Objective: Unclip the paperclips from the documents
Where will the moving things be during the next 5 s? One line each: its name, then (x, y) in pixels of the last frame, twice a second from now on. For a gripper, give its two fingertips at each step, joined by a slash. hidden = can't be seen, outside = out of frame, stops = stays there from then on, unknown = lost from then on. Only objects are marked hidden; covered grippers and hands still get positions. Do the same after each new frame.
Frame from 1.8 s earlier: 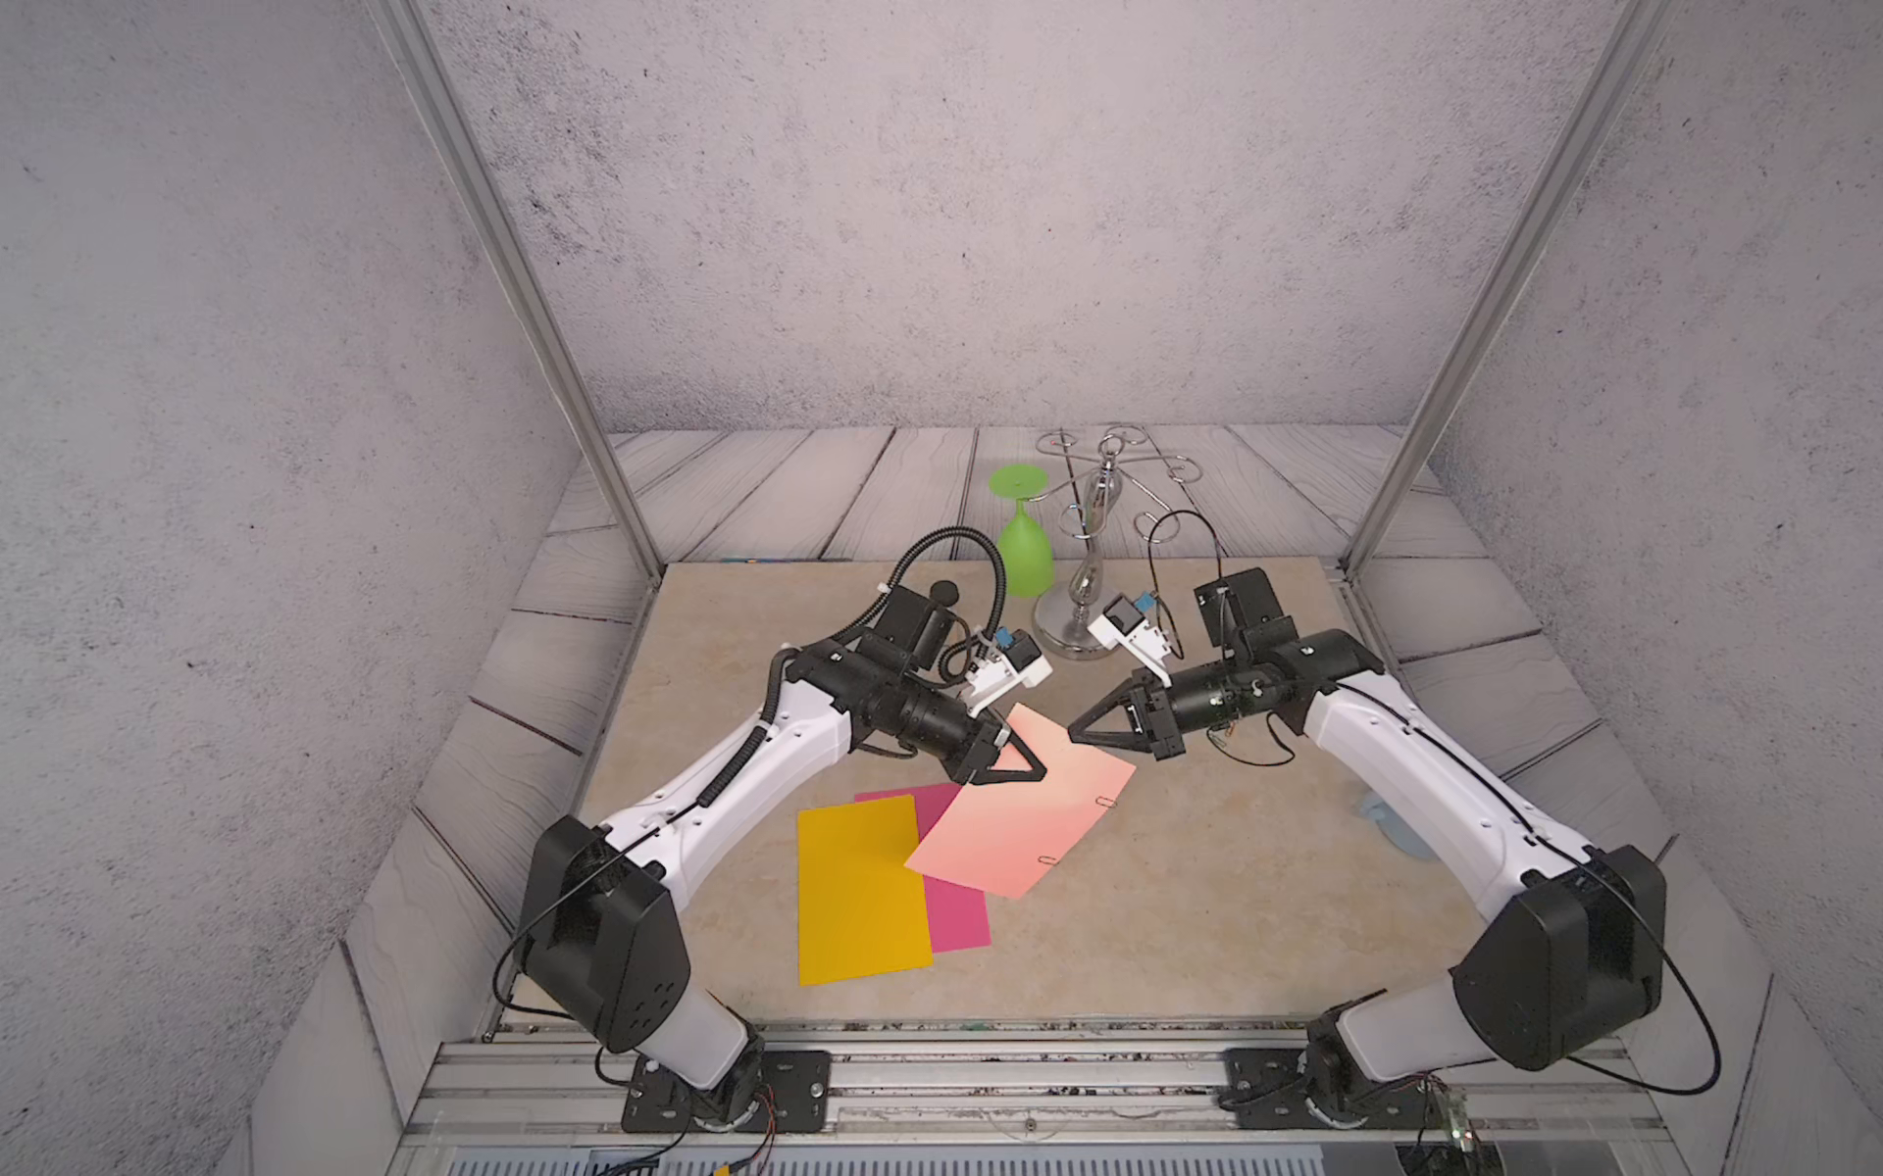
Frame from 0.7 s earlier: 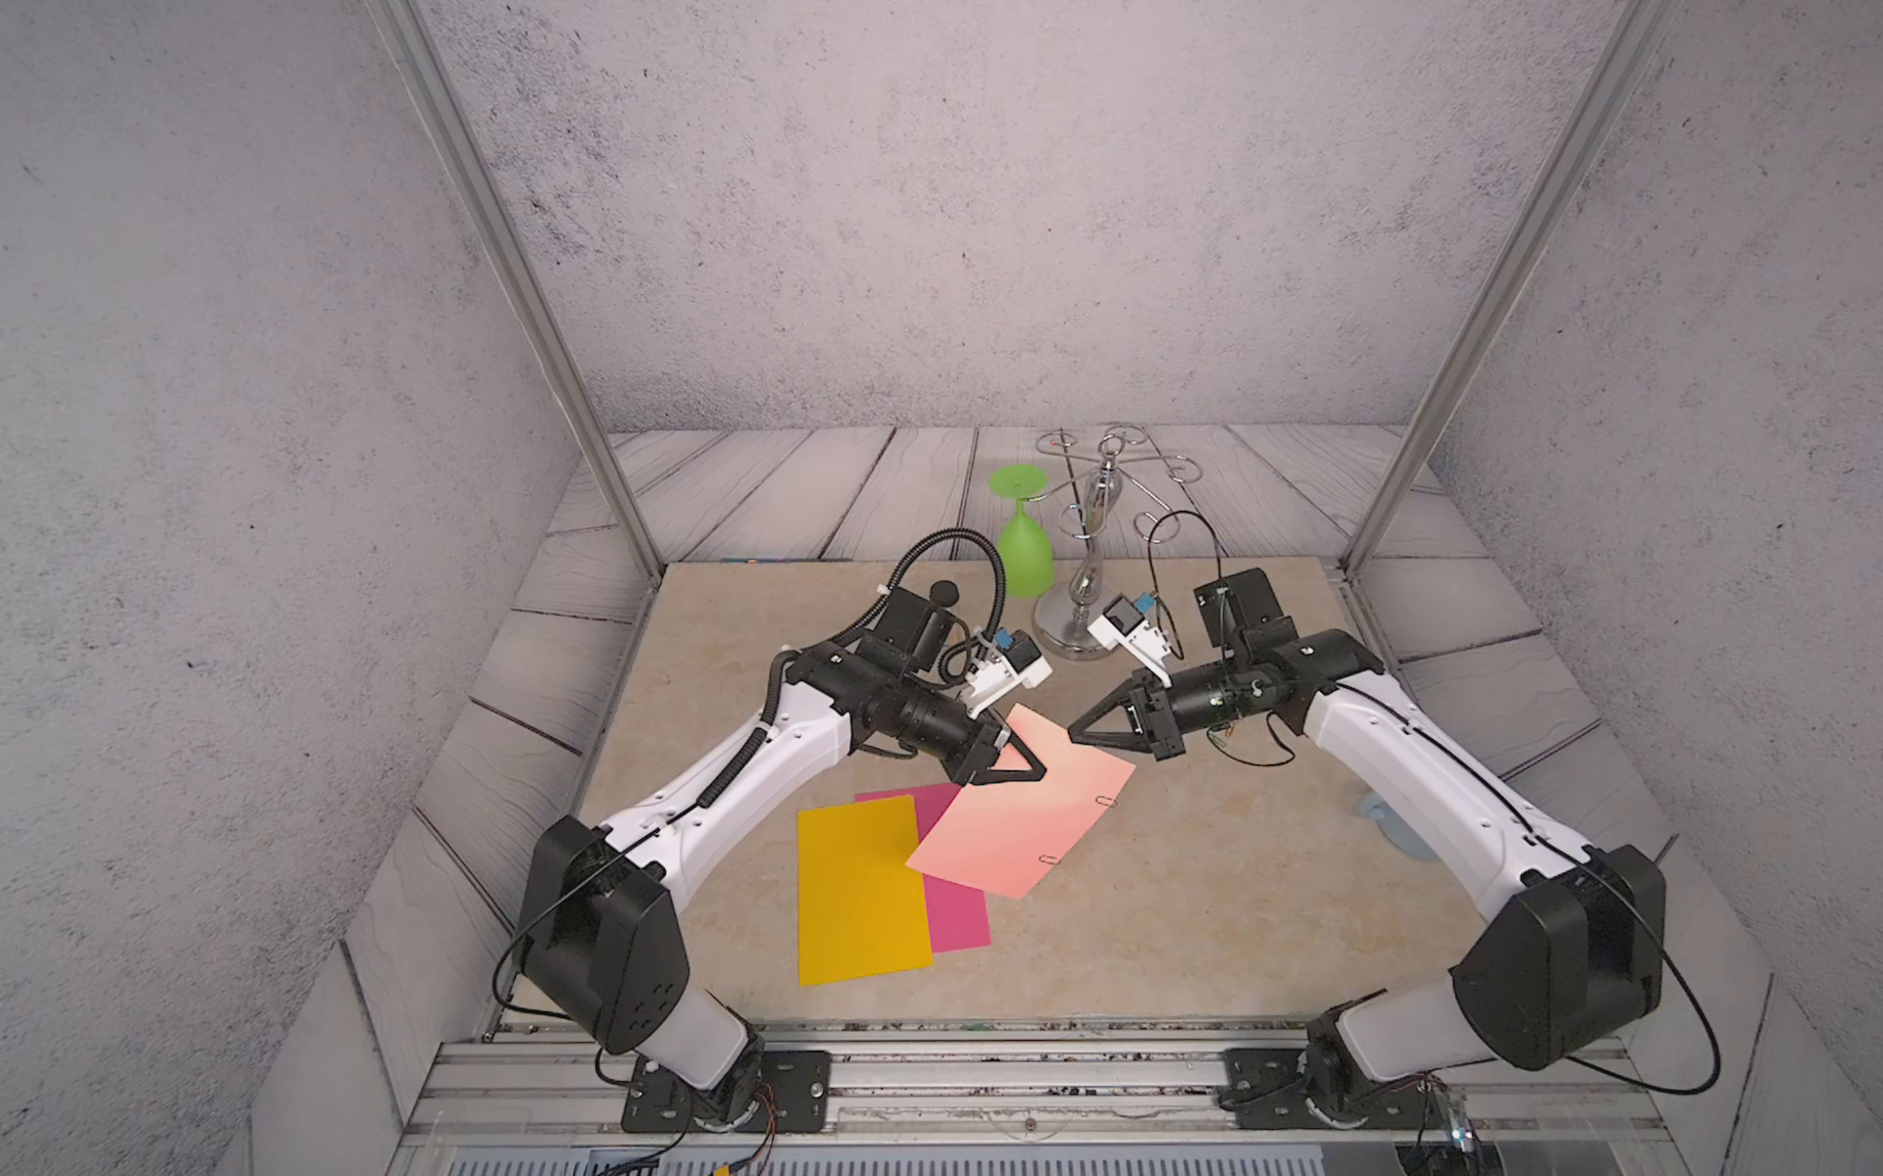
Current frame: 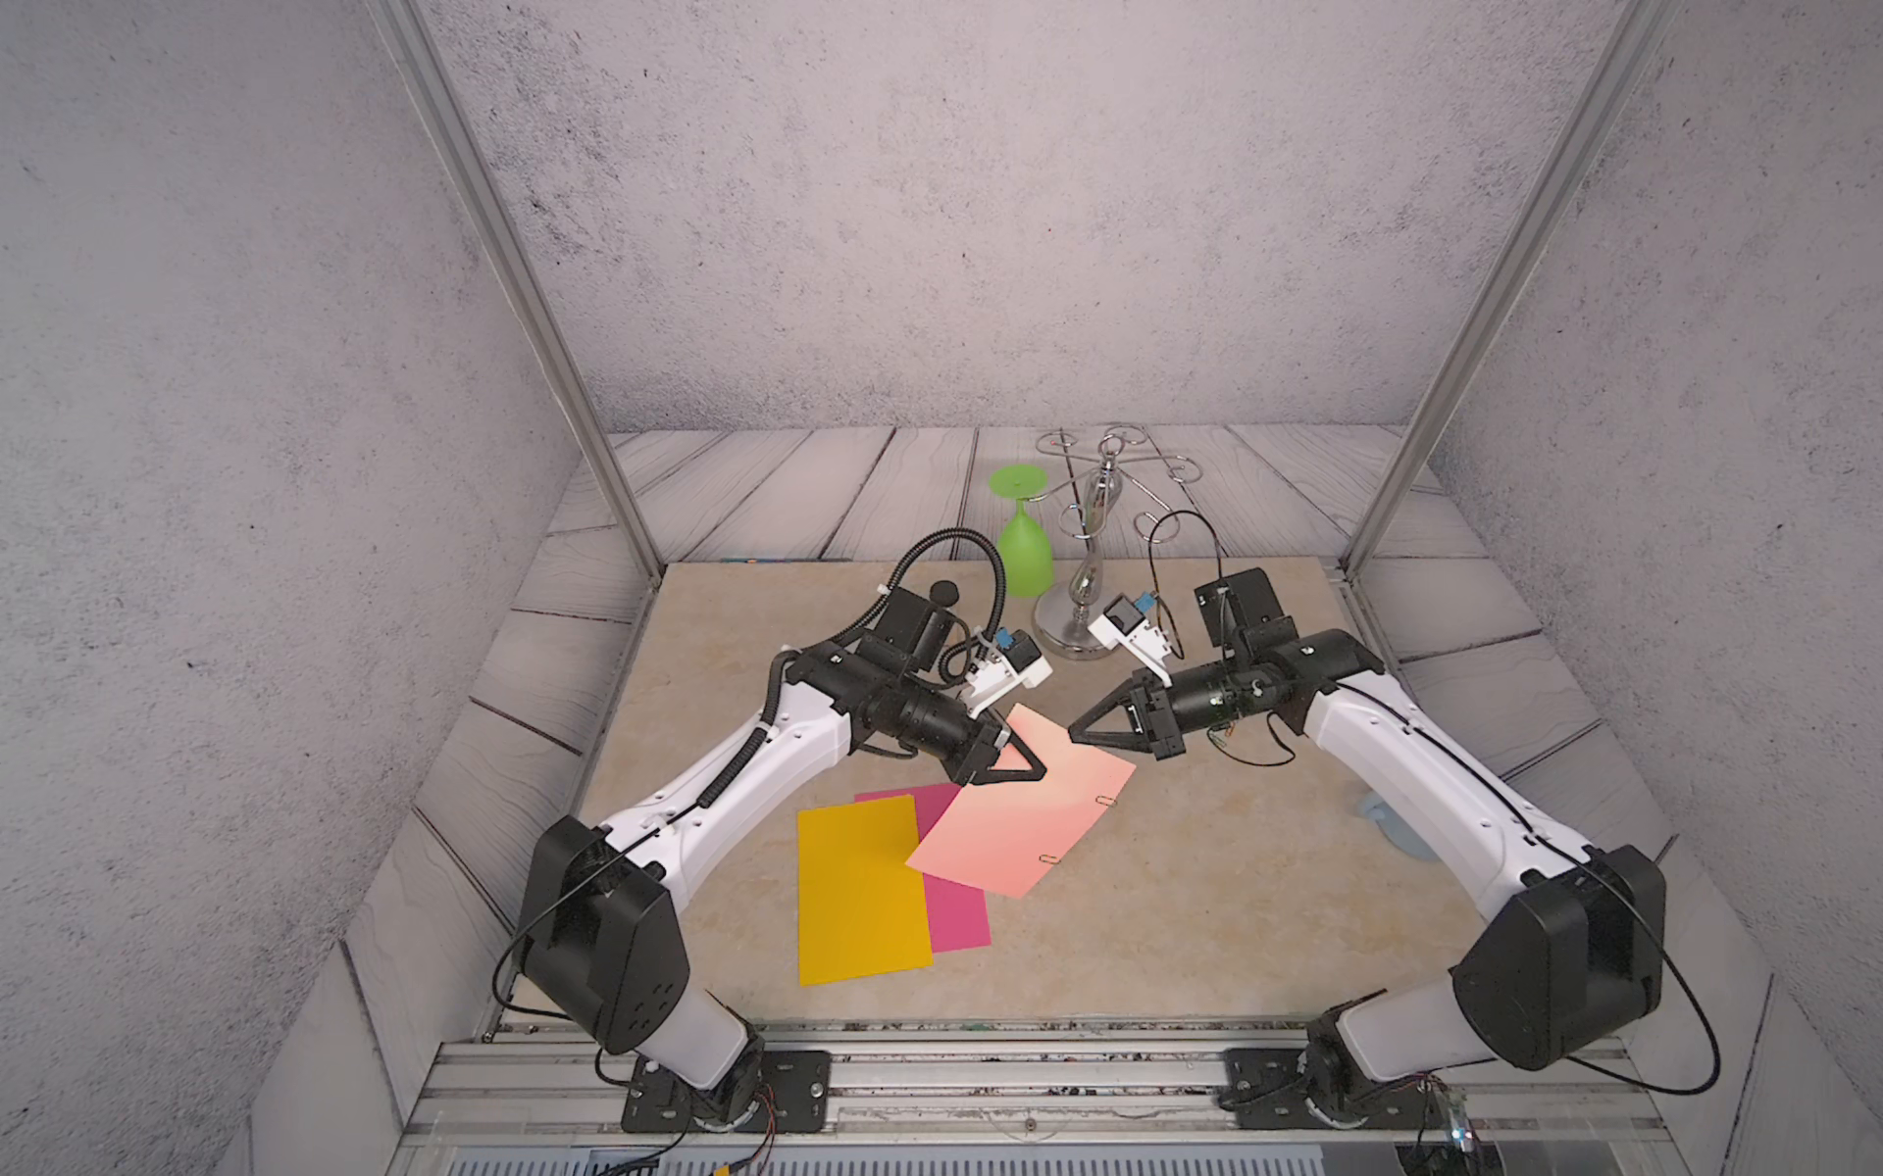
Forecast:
salmon pink paper sheet: (1021, 803) (1021, 803) (1011, 807) (1004, 807) (1003, 802) (1003, 798) (1001, 780) (1005, 746) (1032, 726) stops
pale paperclip: (1065, 735) (1065, 735) (1069, 731) (1114, 715) (1182, 732) (1215, 756) (1218, 742) stops
dark paperclip: (1103, 803) (1103, 800) (1093, 804) (1085, 802) (1083, 794) (1081, 787) (1072, 761) (1071, 722) (1107, 702) (1118, 705) (1123, 714)
dark paperclip: (1048, 858) (1048, 856) (1036, 858) (1028, 857) (1027, 852) (1027, 846) (1024, 822) (1029, 784) (1065, 769) (1076, 773) (1082, 787)
robot's left gripper: (1041, 773)/(1042, 774) (1041, 772)/(1042, 773) (1035, 781)/(1036, 781) (1032, 780)/(1032, 781) (1030, 769)/(1031, 770) (1029, 770)/(1029, 770) (1022, 751)/(1023, 752) (1019, 713)/(1020, 713) (1046, 690)/(1046, 691) stops
robot's right gripper: (1072, 733)/(1072, 733) (1073, 733)/(1073, 732) (1078, 726)/(1078, 726) (1105, 706)/(1105, 706) (1213, 729)/(1213, 730) (1223, 763)/(1225, 764) (1218, 762)/(1239, 775) (1155, 709)/(1187, 709) (1125, 691)/(1135, 671) (1104, 685)/(1105, 674) (1106, 678)/(1105, 676)

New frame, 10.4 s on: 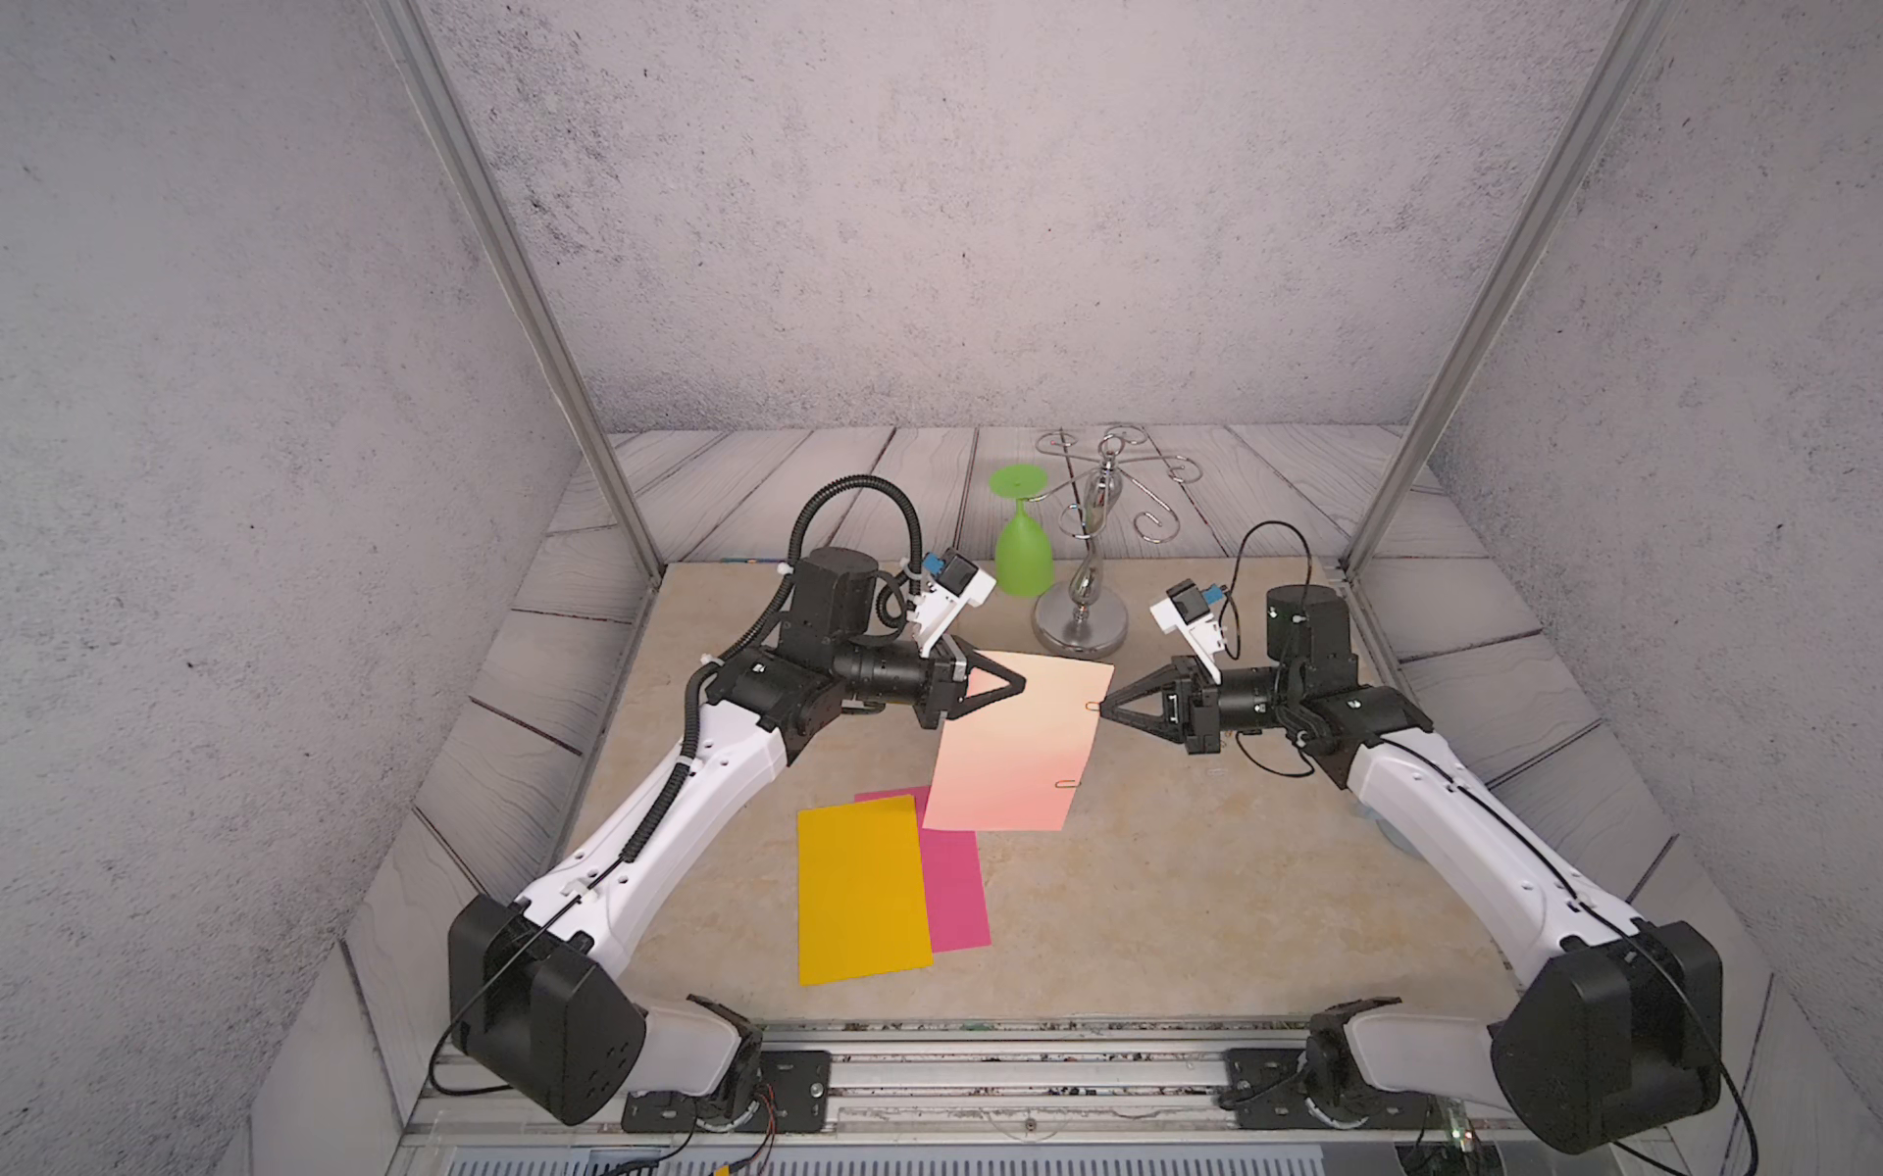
dark paperclip: (1092, 709) (1092, 709) (1094, 706) (1099, 703) (1150, 714) (1177, 737) (1195, 761) stops
dark paperclip: (1065, 782) (1065, 785) (1063, 787) (1039, 757) (1030, 764) (1030, 769) (1030, 770) (1037, 764) (1044, 758) (1053, 756) (1068, 774)
robot's right gripper: (1102, 707)/(1102, 706) (1102, 707)/(1102, 706) (1104, 706)/(1104, 704) (1108, 704)/(1108, 704) (1158, 702)/(1159, 702) (1190, 746)/(1191, 746) (1203, 757)/(1207, 760) (1188, 737)/(1203, 746) (1122, 699)/(1139, 694) (1091, 724)/(1095, 695) (1085, 720)/(1081, 696)

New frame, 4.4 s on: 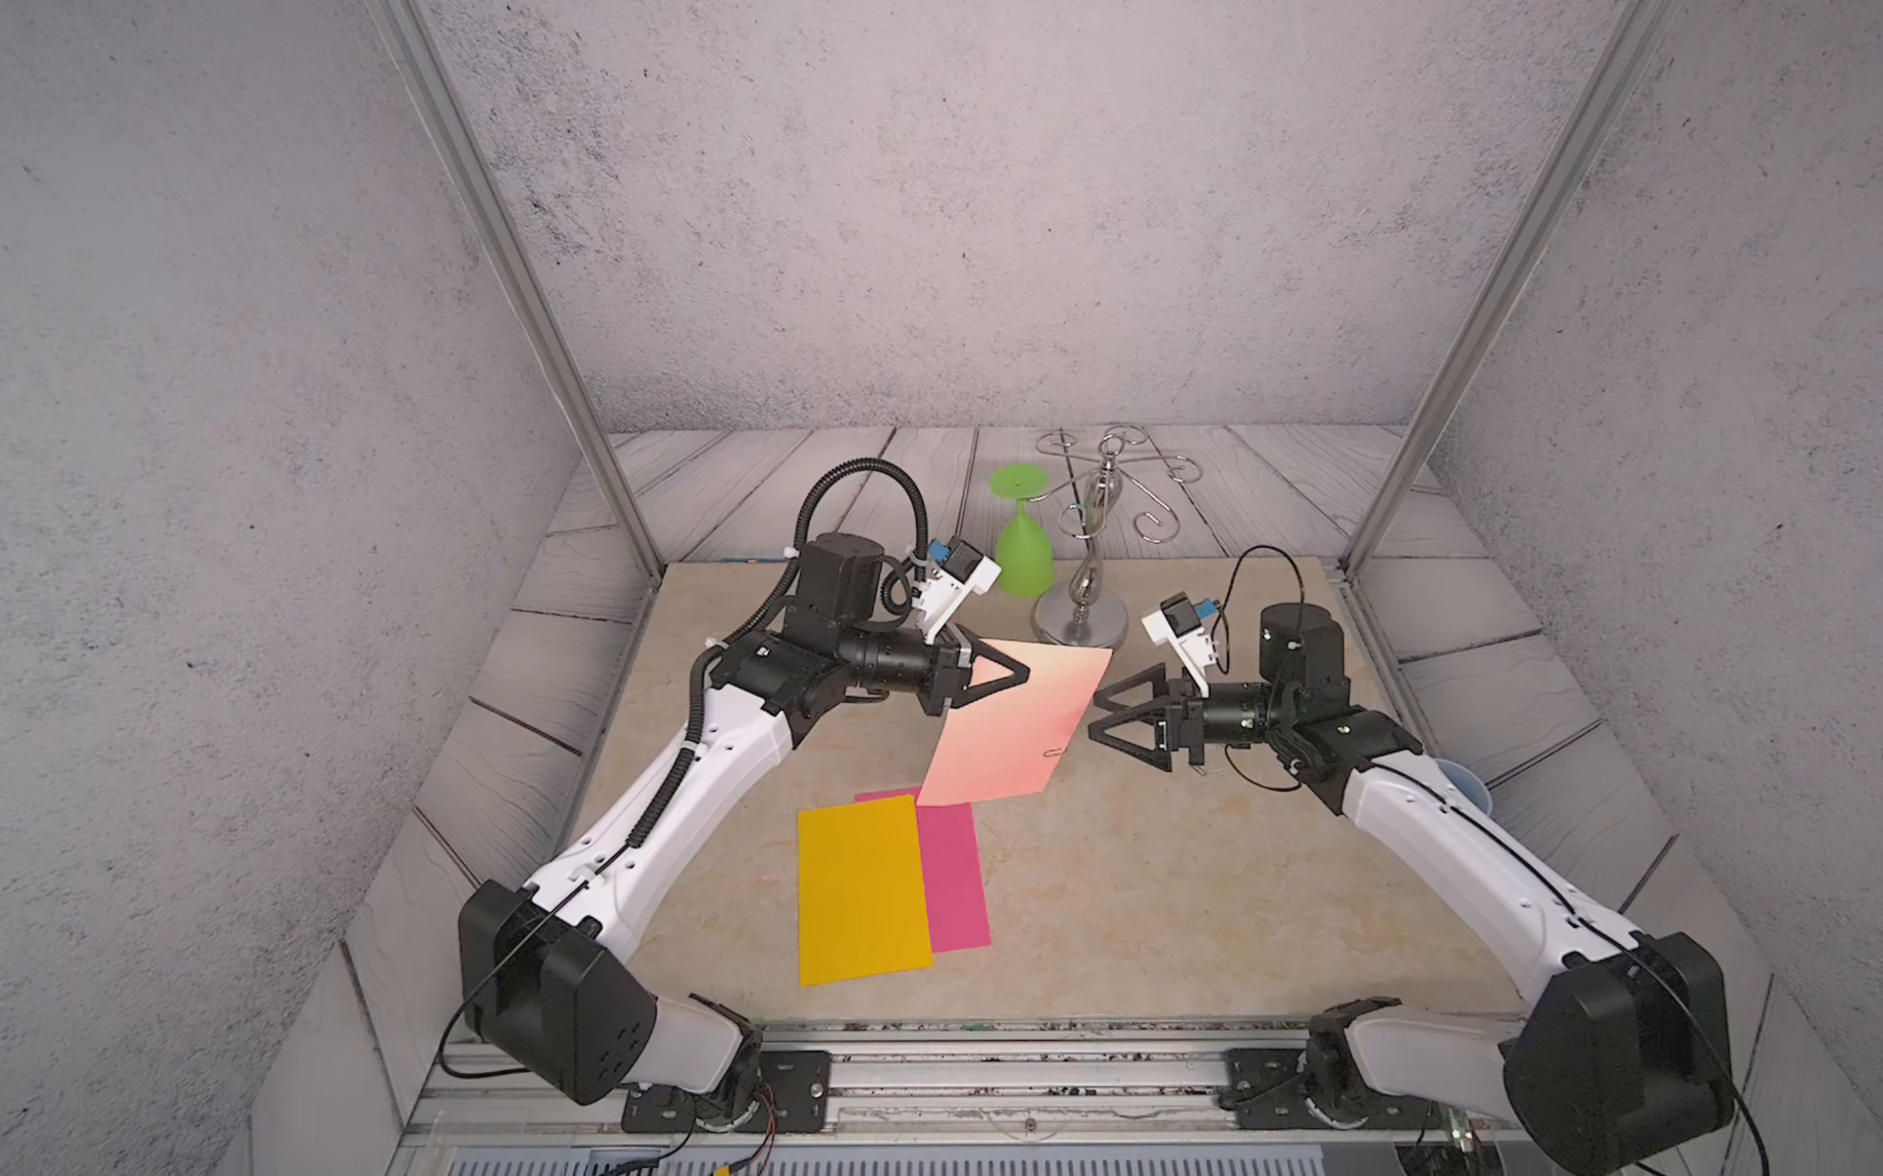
salmon pink paper sheet: (1015, 720) (1024, 732) (1033, 744) (1039, 725) (1046, 705) (1052, 697) (1056, 703) (1053, 698) (1052, 688) stops
dark paperclip: (1050, 753) (1065, 770) (1080, 788) (1084, 772) (1089, 756) (1095, 748) (1101, 750) (1098, 745) (1101, 739) stops
robot's left gripper: (1027, 672)/(1028, 672) (1043, 679)/(1043, 679) (1041, 679)/(1041, 679) (1039, 679)/(1040, 680) (1032, 691)/(1038, 698) (1030, 707)/(1037, 714) (1034, 712)/(1034, 713) (1034, 706)/(1035, 707) (1036, 693)/(1036, 693) stops
robot's right gripper: (1091, 727)/(1096, 700) (1086, 721)/(1083, 690) (1083, 711)/(1082, 706) (1080, 707)/(1080, 706) (1094, 684)/(1094, 684) (1109, 659)/(1109, 659) (1108, 658)/(1108, 658) (1106, 674)/(1108, 657) (1090, 722)/(1088, 706) stops

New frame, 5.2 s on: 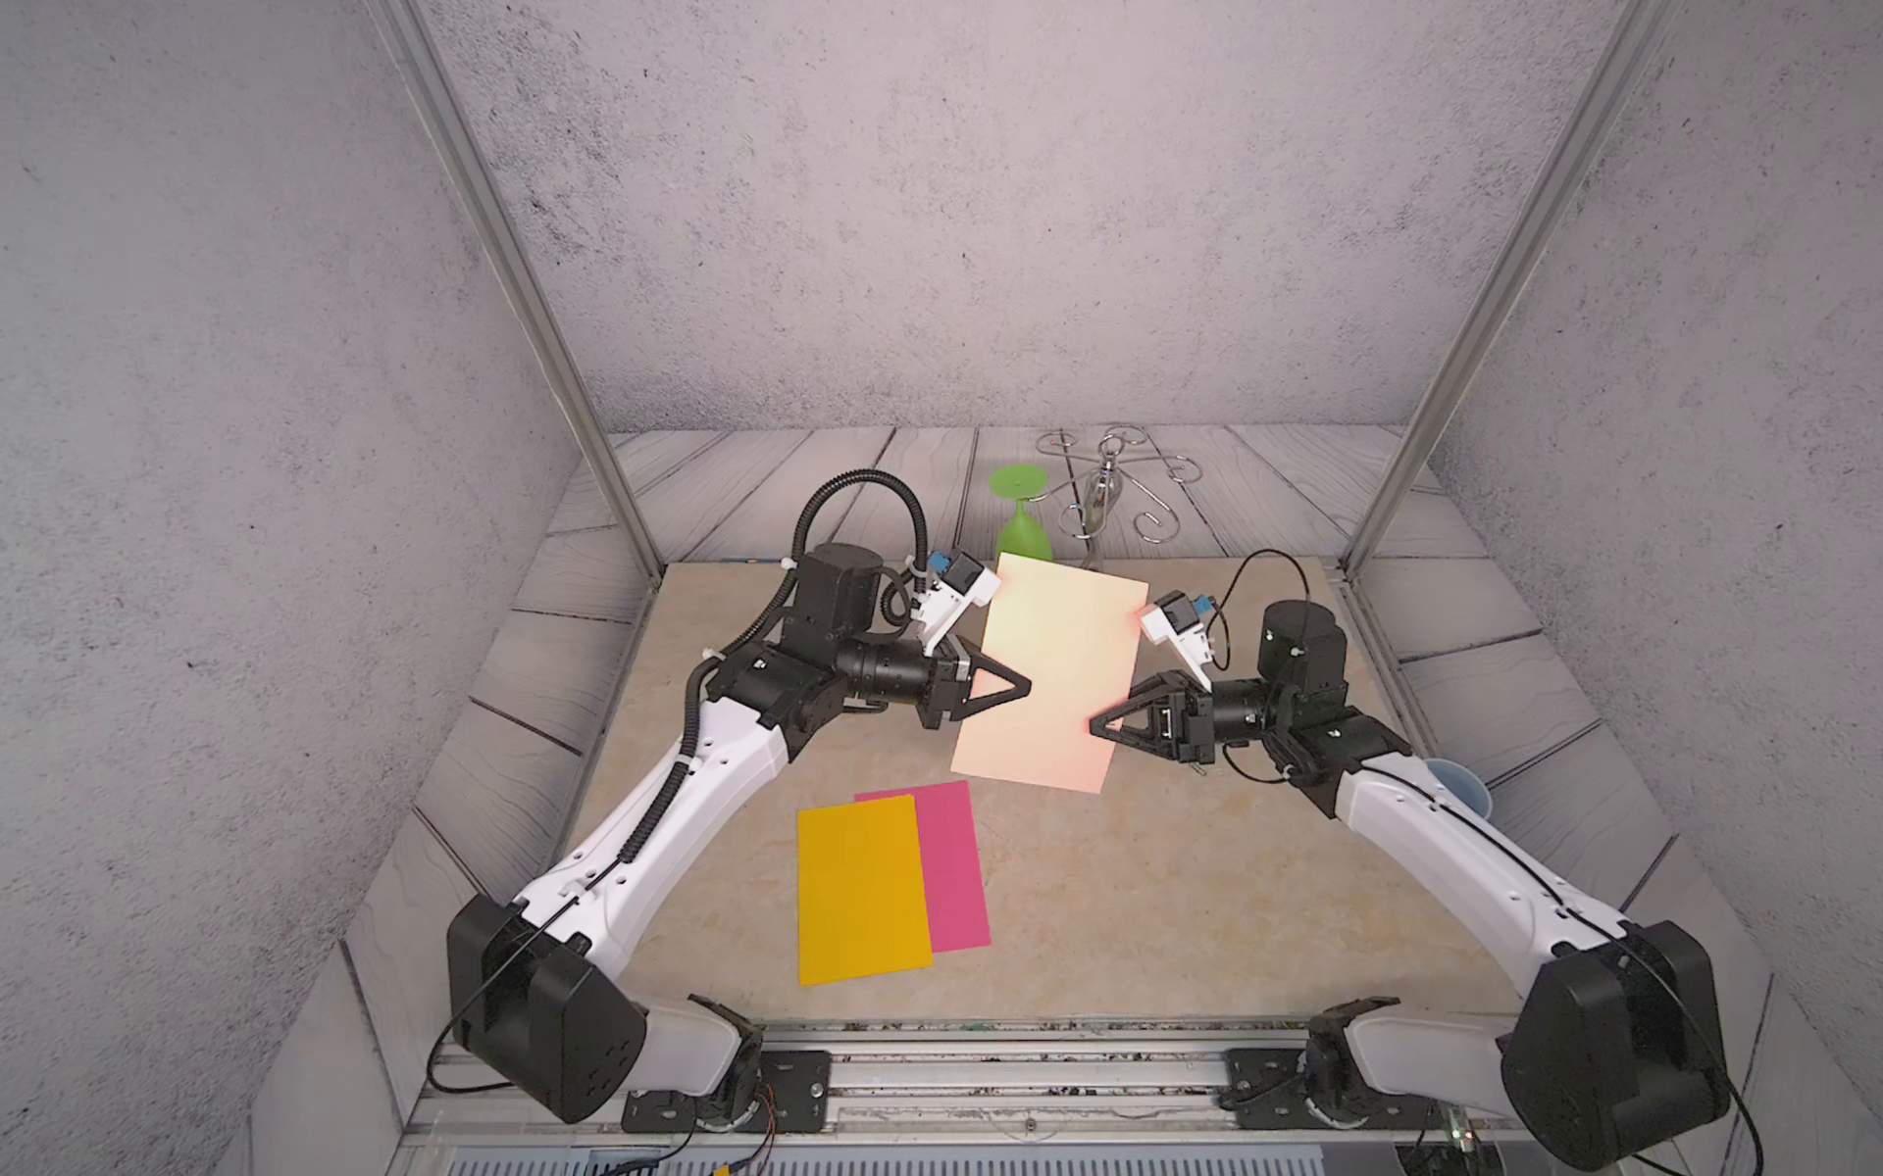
salmon pink paper sheet: (1050, 673) (1048, 673) (1044, 674) (1041, 679) (1041, 676) (1041, 676) (1038, 675) (1034, 671) (1030, 668) (1011, 681) (983, 718)
dark paperclip: (1103, 732) (1100, 735) (1100, 735) (1097, 734) (1097, 732) (1097, 731) (1097, 729) (1095, 727) (1095, 724) (1104, 714) (1149, 742)
robot's left gripper: (1028, 684)/(1029, 684) (1025, 683)/(1025, 684) (1021, 684)/(1022, 685) (1018, 684)/(1019, 684) (1017, 683)/(1018, 684) (1016, 682)/(1017, 683) (1016, 682)/(1016, 683) (1012, 680)/(1012, 680) (1006, 679)/(1007, 679) (992, 688)/(993, 688) (965, 731)/(966, 731)
robot's right gripper: (1091, 724)/(1088, 719) (1091, 726)/(1089, 723) (1090, 729)/(1090, 727) (1090, 726)/(1090, 726) (1091, 725)/(1090, 724) (1092, 723)/(1091, 722) (1093, 722)/(1092, 721) (1096, 720)/(1096, 719) (1100, 720)/(1100, 719) (1107, 715)/(1107, 714) (1158, 731)/(1159, 731)

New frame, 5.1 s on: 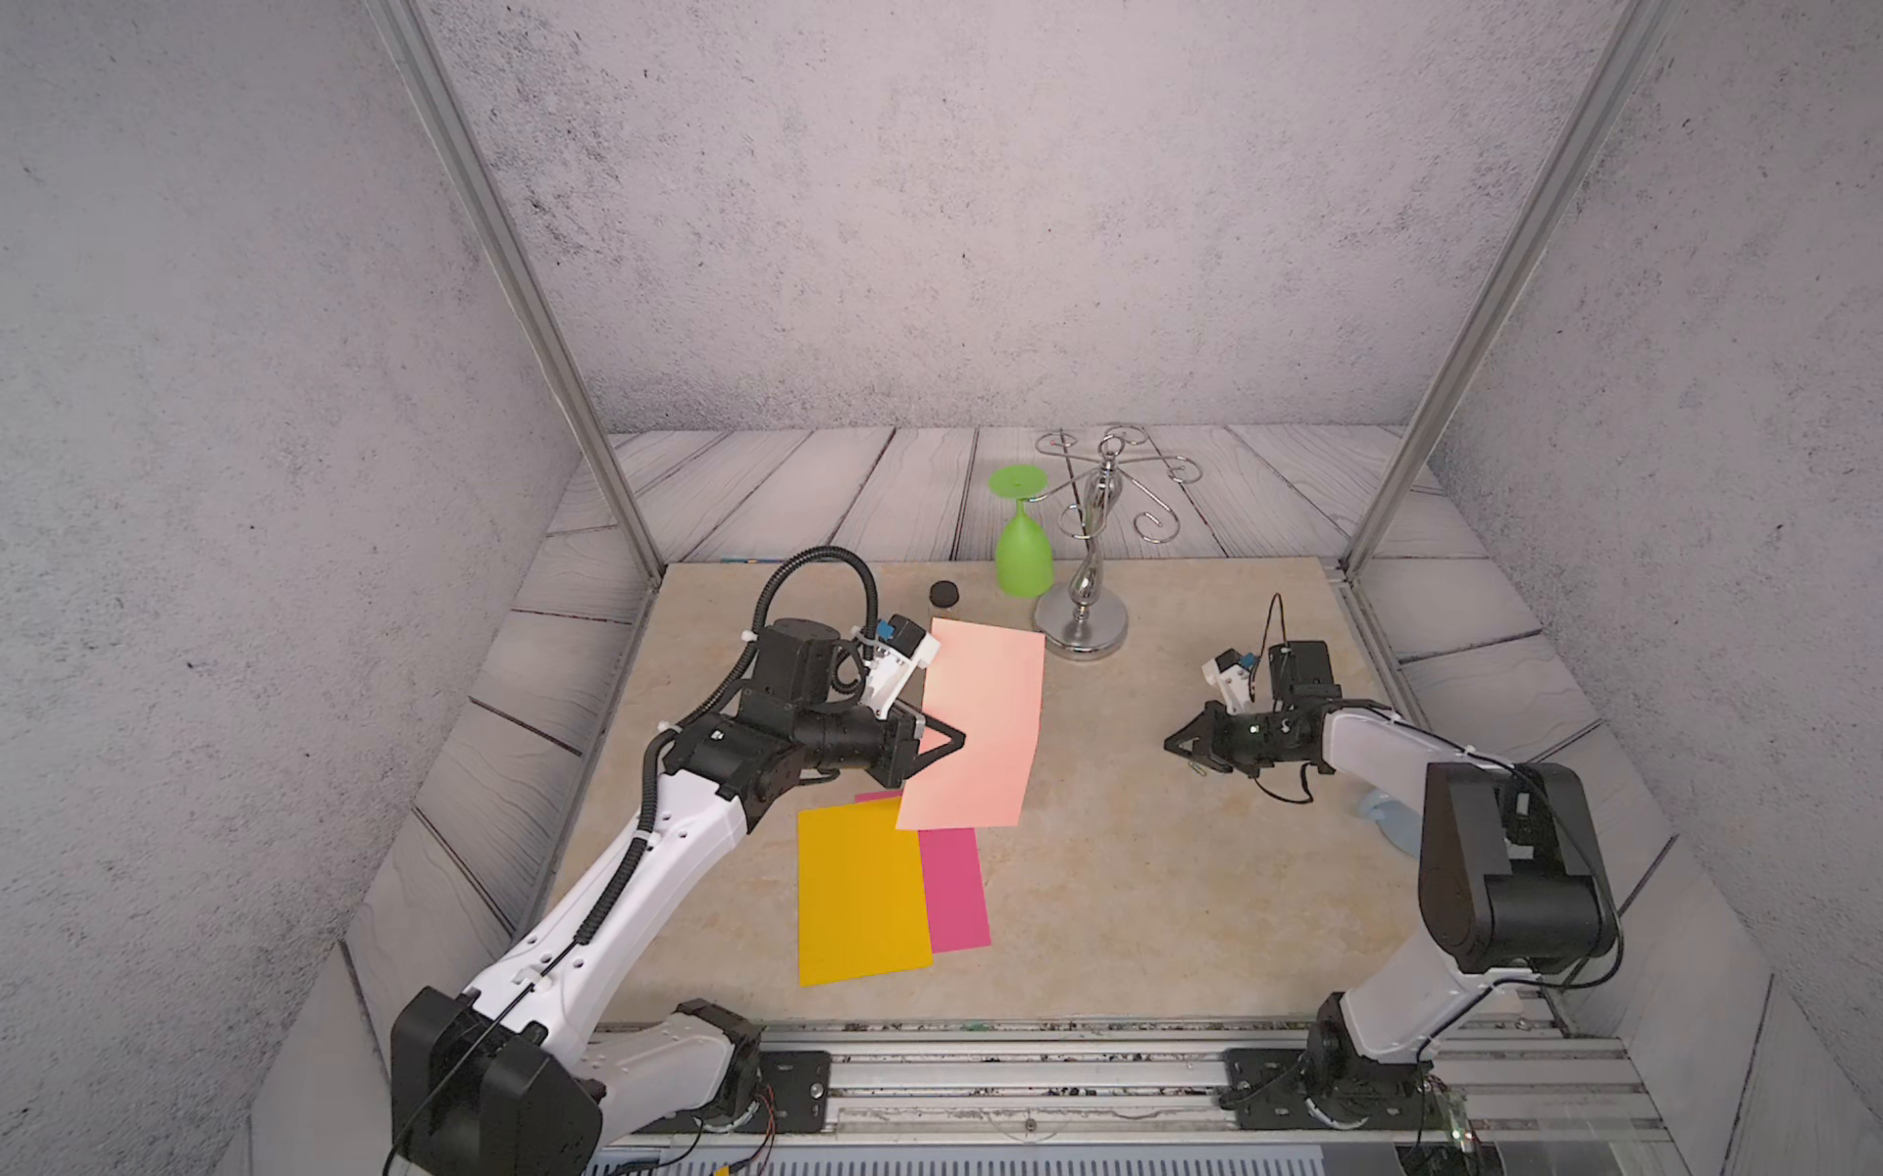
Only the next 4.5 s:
salmon pink paper sheet: (977, 726) (947, 759) (905, 804) (872, 848) (853, 866) stops
robot's left gripper: (961, 736)/(962, 737) (942, 763)/(943, 763) (900, 806)/(901, 806) (846, 848)/(847, 847) (795, 872)/(831, 861) (745, 832)/(814, 815) (734, 736)/(807, 731) (738, 718)/(807, 716) (739, 718)/(803, 718) (716, 711)/(781, 706)
robot's right gripper: (1165, 744)/(1166, 745) (1178, 770)/(1183, 774) (1172, 768)/(1191, 779) (1172, 745)/(1194, 758) (1167, 743)/(1194, 758) (1167, 738)/(1207, 756) (1184, 699)/(1243, 711) (1207, 713)/(1274, 713) stops

